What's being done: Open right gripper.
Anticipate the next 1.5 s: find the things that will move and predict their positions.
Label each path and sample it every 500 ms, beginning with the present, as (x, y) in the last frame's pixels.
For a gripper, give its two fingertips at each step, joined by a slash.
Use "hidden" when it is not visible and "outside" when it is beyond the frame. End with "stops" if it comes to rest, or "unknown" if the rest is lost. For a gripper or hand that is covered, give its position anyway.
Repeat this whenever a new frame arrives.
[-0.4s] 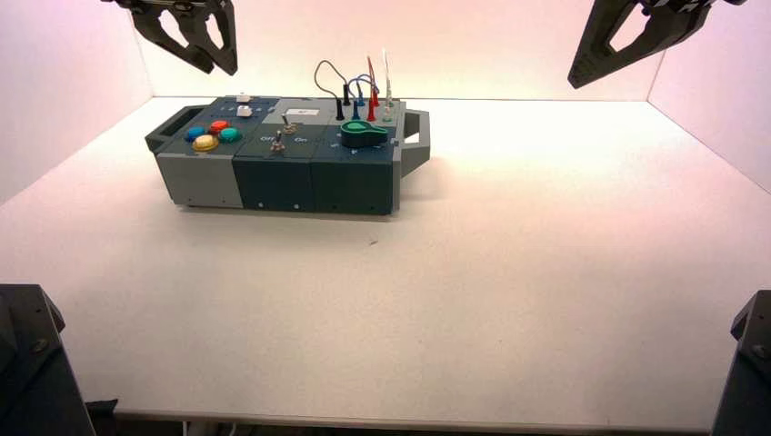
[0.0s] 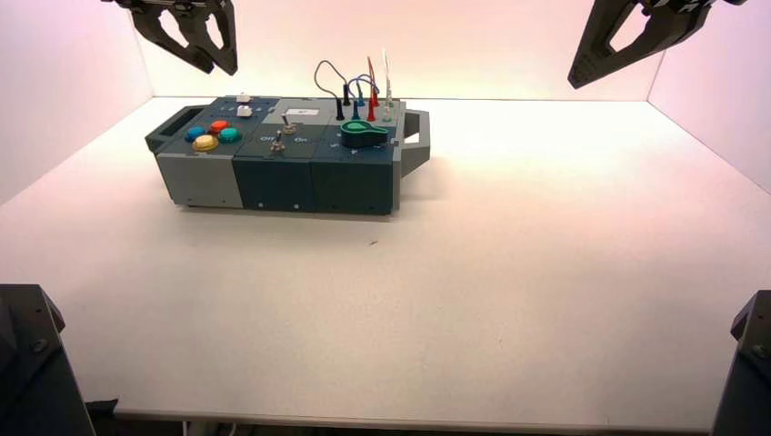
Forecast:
right gripper: (569, 81)/(576, 88) (566, 82)/(572, 89) (577, 80)/(605, 79) (587, 78)/(638, 68)

